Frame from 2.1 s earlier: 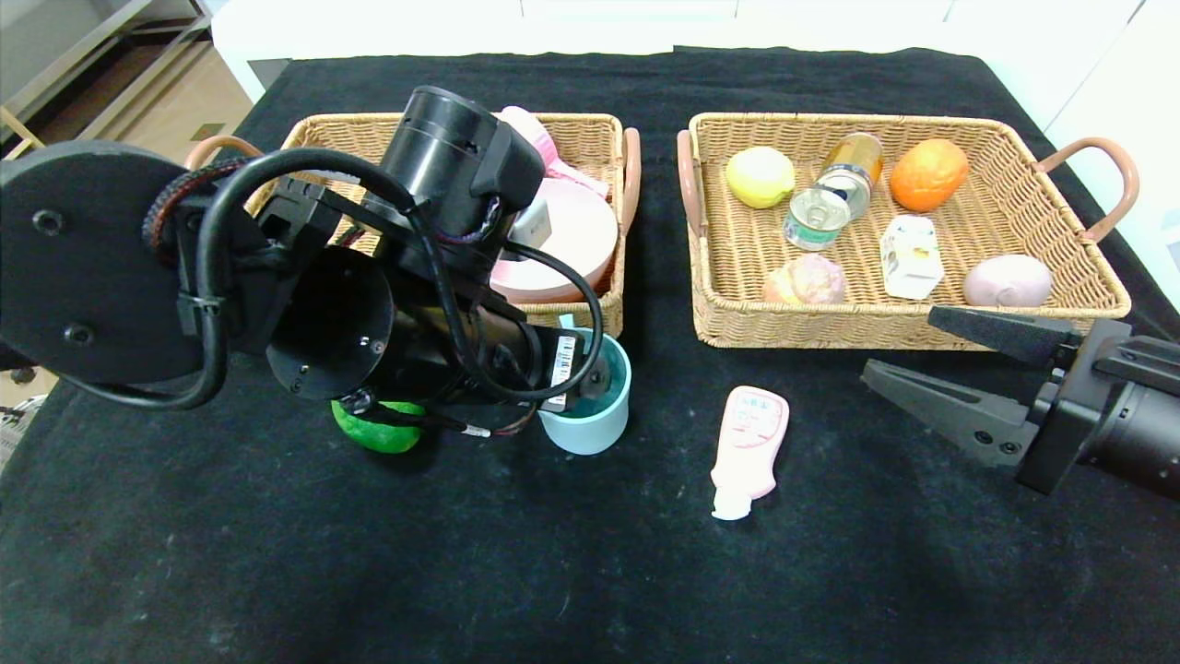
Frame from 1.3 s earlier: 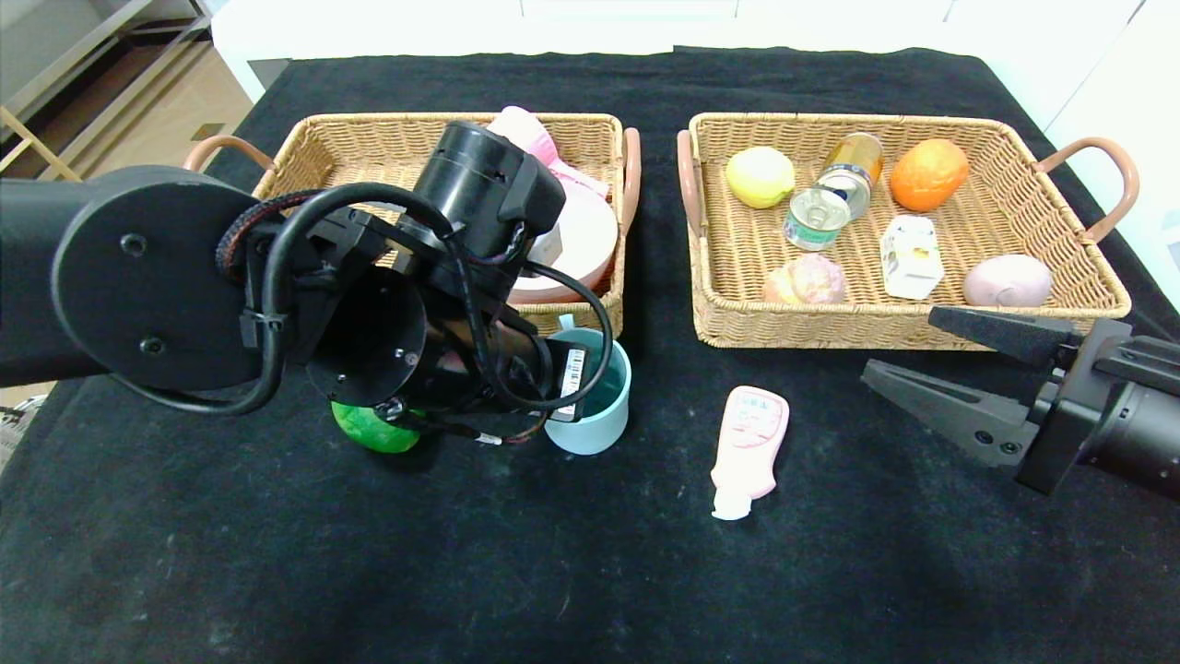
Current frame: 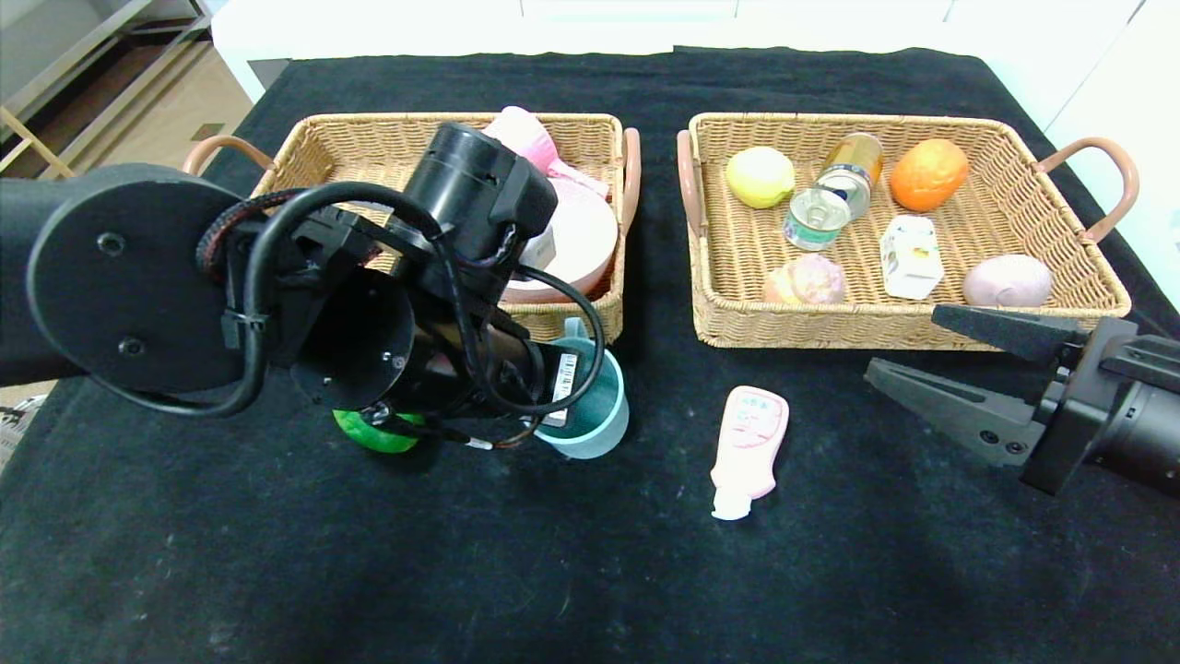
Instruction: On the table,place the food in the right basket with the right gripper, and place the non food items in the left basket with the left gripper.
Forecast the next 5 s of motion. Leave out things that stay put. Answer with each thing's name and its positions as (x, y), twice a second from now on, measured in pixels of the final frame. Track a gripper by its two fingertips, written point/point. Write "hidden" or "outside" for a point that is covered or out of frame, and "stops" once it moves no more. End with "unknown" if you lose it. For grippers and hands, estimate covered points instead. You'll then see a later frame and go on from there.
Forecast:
light blue mug: (581, 395) (553, 358) (459, 275) (361, 188) (332, 151) (335, 156) (355, 162) stops
left gripper: (560, 387)/(559, 402) (529, 335)/(528, 354) (436, 257)/(433, 276) (338, 177)/(335, 195) (310, 148)/(306, 164) (318, 156)/(315, 171) (329, 149)/(341, 172) (341, 164)/(361, 202) (338, 238)/(369, 284) (332, 326)/(374, 377) (372, 343)/(410, 397)

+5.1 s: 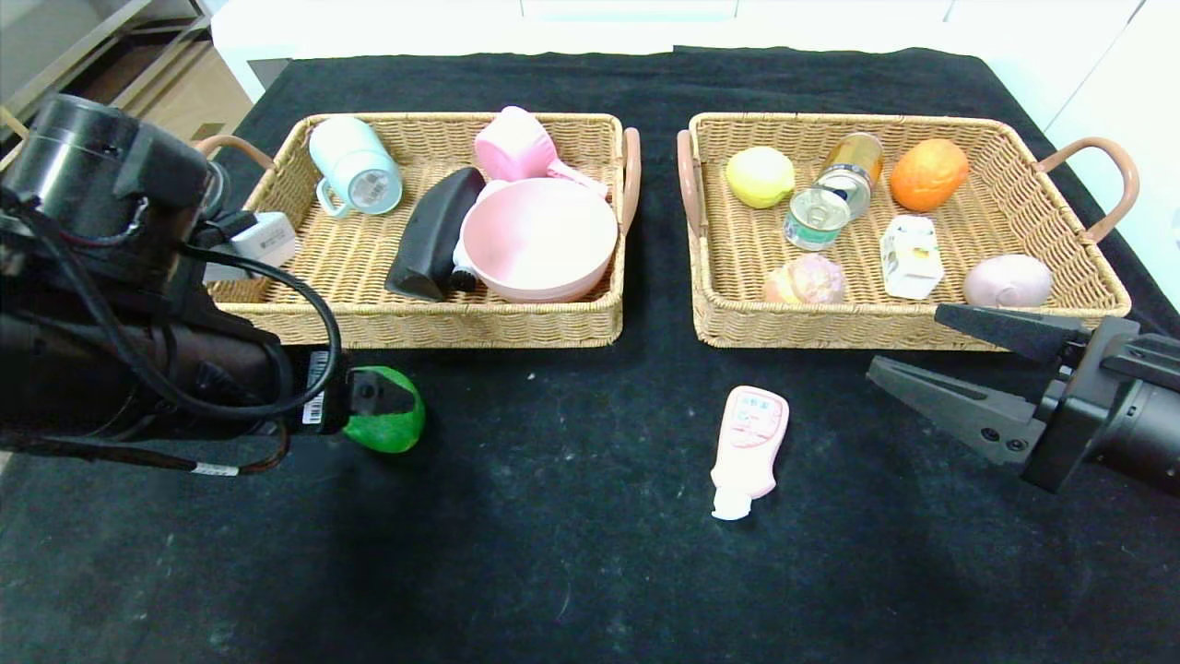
green lime: (378, 409) (378, 409) (378, 409) (380, 409) (387, 406) (395, 404) (449, 408) (564, 423) (590, 430) (615, 438) (631, 444)
left gripper: (378, 345)/(415, 398) (395, 355)/(430, 406) (407, 365)/(440, 413) (411, 373)/(444, 415) (419, 373)/(450, 413) (427, 373)/(457, 412) (480, 381)/(508, 423) (595, 403)/(619, 451) (617, 412)/(637, 459) (638, 421)/(655, 467) (649, 420)/(665, 477)

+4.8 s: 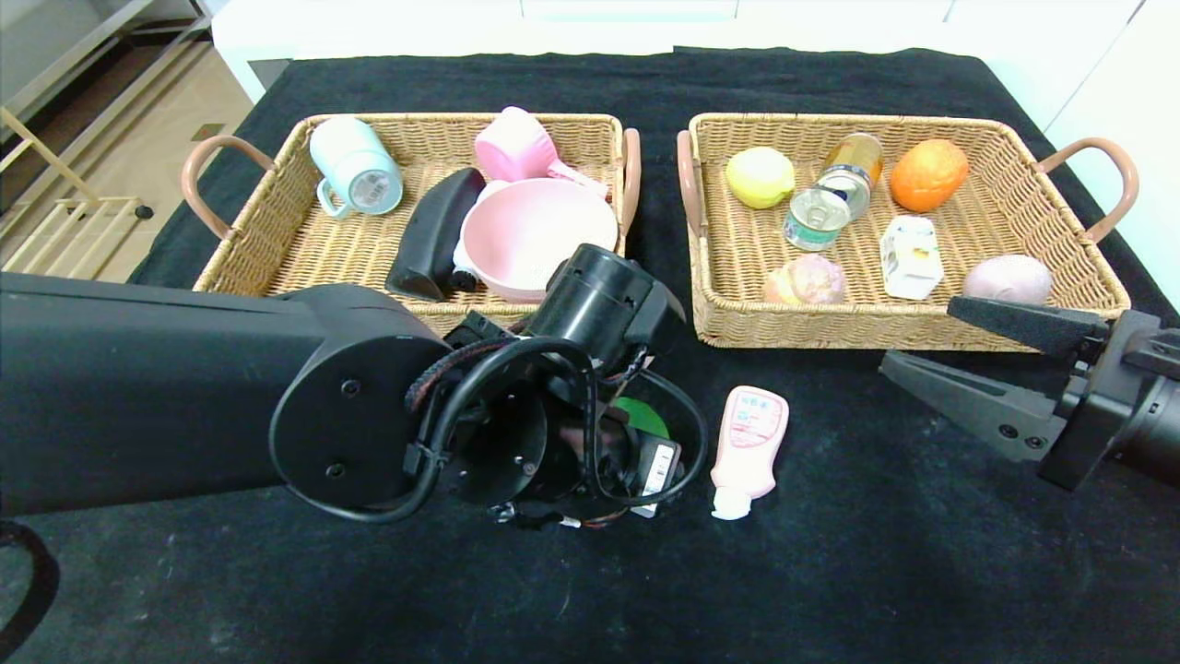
left gripper: (651, 426)/(666, 472) (650, 410)/(666, 481) (693, 390)/(707, 455) (771, 394)/(792, 449) (772, 407)/(781, 465) (774, 420)/(771, 480) (772, 429)/(764, 485) (766, 437)/(762, 478) (763, 439)/(761, 474) (763, 427)/(761, 462) (759, 384)/(757, 419)
right gripper: (948, 304)/(881, 360) (957, 298)/(890, 353) (990, 277)/(923, 332) (1058, 242)/(988, 290) (1078, 241)/(1010, 289) (1098, 240)/(1032, 288) (1098, 241)/(1033, 292) (1090, 244)/(1026, 297) (1086, 247)/(1022, 300) (1112, 263)/(1050, 318) (1126, 269)/(1064, 324)

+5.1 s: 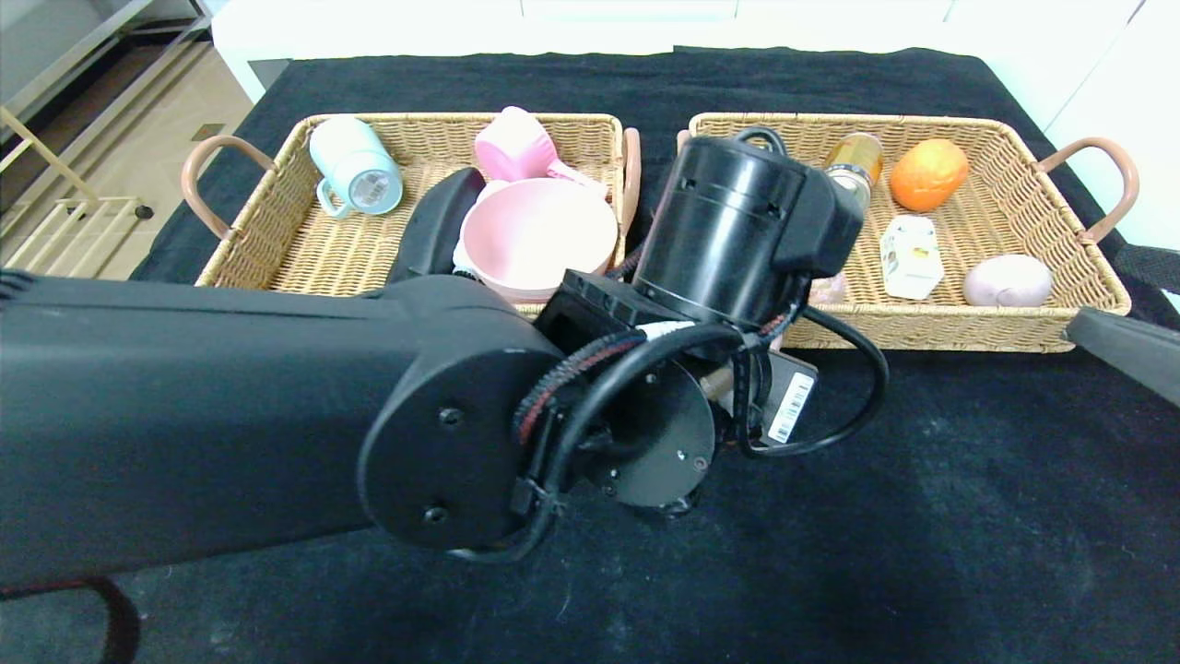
pink bottle with white cap: hidden (649, 309) (564, 253) (522, 204) (527, 196) (538, 221) (544, 244) stops
left gripper: (758, 371)/(756, 406) (681, 291)/(679, 327) (592, 233)/(588, 267) (544, 187)/(541, 217) (549, 180)/(545, 209) (560, 186)/(558, 223) (573, 178)/(579, 226) (566, 177)/(590, 230) (513, 239)/(560, 299) (450, 315)/(520, 385) (391, 380)/(482, 458)
right gripper: (1128, 269)/(1066, 325) (1086, 277)/(1033, 345) (1071, 286)/(1016, 359) (1065, 290)/(1010, 363) (1064, 290)/(1009, 363) (1064, 290)/(1009, 363) (1061, 291)/(1004, 365) (1036, 302)/(979, 370) (1005, 321)/(948, 388) (972, 343)/(915, 409) (939, 364)/(879, 430)

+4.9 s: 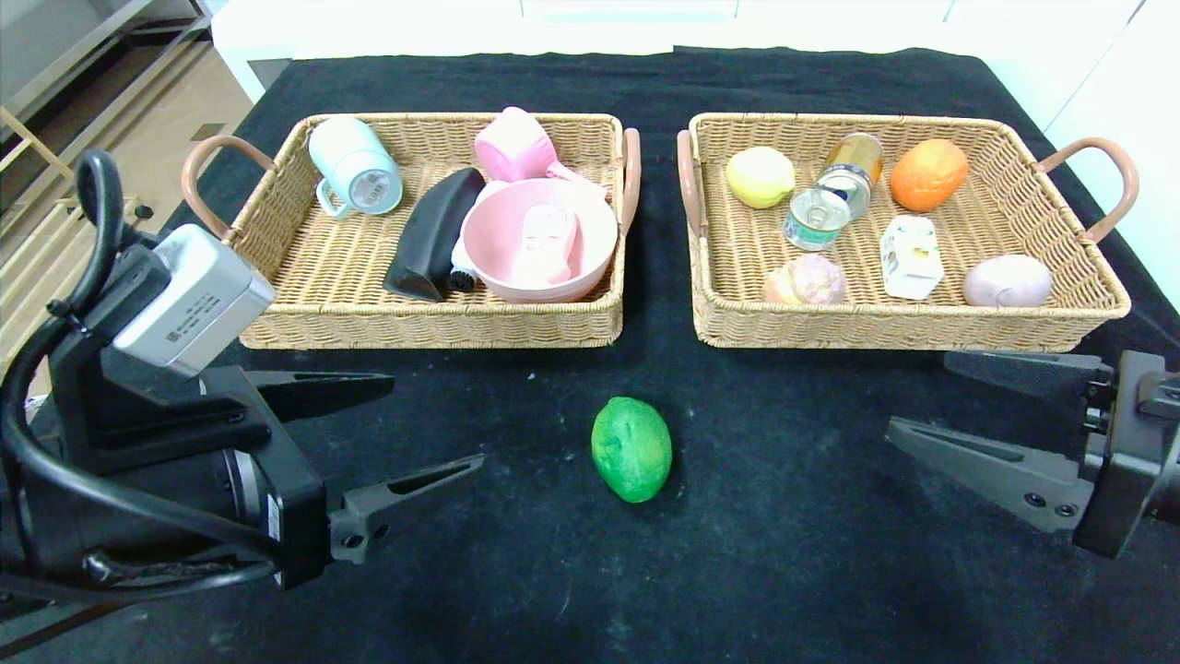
green lime: (631, 448) (631, 448) (631, 448) (631, 448) (631, 448) hidden hidden hidden hidden hidden (698, 400)
left gripper: (395, 382)/(485, 459) (371, 371)/(464, 449) (351, 354)/(449, 429) (328, 338)/(428, 412) (313, 331)/(413, 409) (306, 329)/(407, 408) (305, 330)/(406, 412) stops
right gripper: (944, 361)/(887, 428) (906, 379)/(821, 438) (807, 370)/(696, 404) (715, 383)/(614, 404) (673, 413)/(578, 436) (673, 438)/(569, 458) (673, 449)/(577, 467) (671, 452)/(590, 467) (673, 450)/(593, 465) (681, 434)/(600, 453) (731, 386)/(651, 409)

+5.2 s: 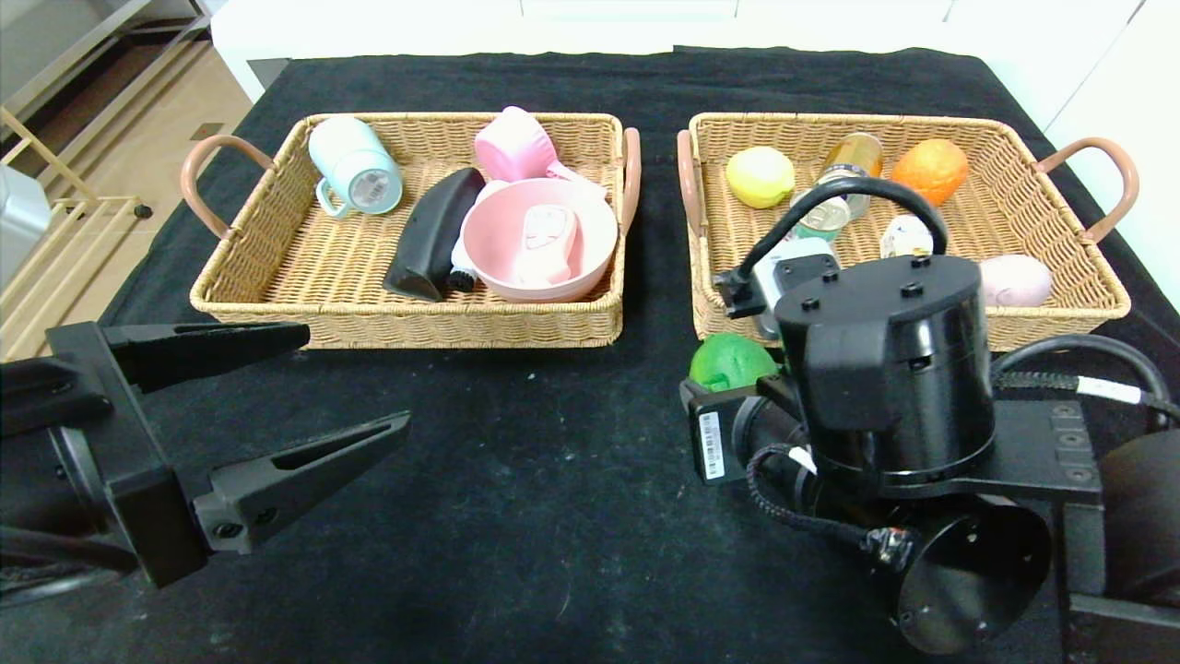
green lime: (734, 380) (826, 309) (874, 216) (896, 177) (892, 208) (872, 243) stops
left gripper: (310, 334)/(411, 419) (316, 335)/(416, 420) (318, 337)/(418, 422) (320, 338)/(421, 422) (323, 339)/(423, 424) (327, 341)/(425, 424) (308, 332)/(413, 412) (223, 353)/(339, 423) outside outside outside
right gripper: (763, 365)/(684, 387) (848, 296)/(775, 318) (891, 207)/(821, 231) (911, 170)/(846, 192) (916, 182)/(850, 203) (918, 190)/(844, 213) (928, 203)/(858, 228) (988, 247)/(922, 280) outside outside outside

